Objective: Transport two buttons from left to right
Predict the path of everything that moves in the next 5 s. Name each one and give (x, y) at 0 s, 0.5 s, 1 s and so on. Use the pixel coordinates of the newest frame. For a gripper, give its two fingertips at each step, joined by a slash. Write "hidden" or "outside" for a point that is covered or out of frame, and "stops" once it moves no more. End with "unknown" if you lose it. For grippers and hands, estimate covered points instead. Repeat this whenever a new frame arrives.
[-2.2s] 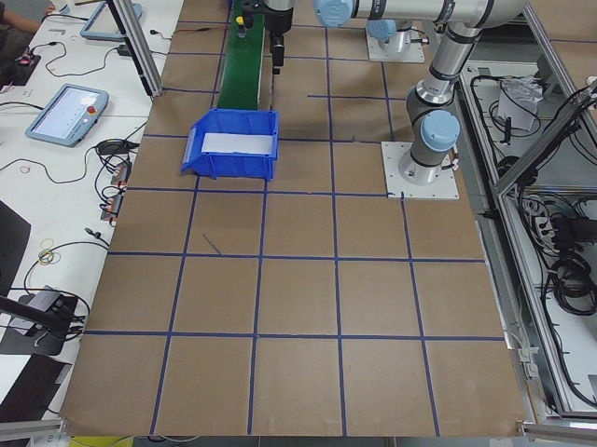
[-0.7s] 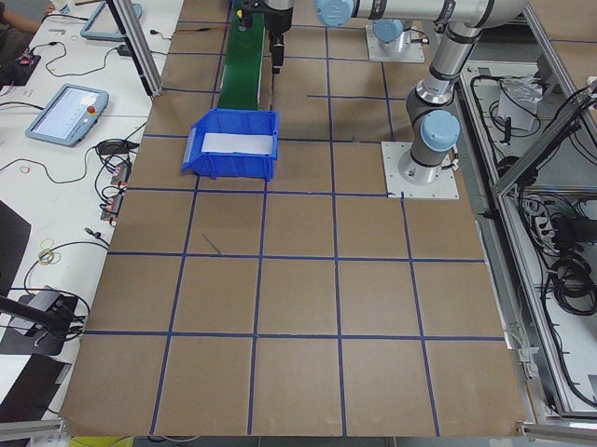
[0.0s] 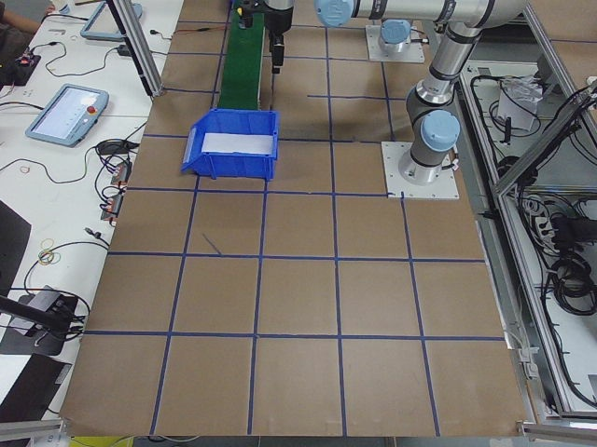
robot's right gripper: outside (236, 2)/outside (236, 9)/outside (238, 13)/(238, 4) (241, 12)/(241, 6) (237, 3)/outside outside outside outside outside outside

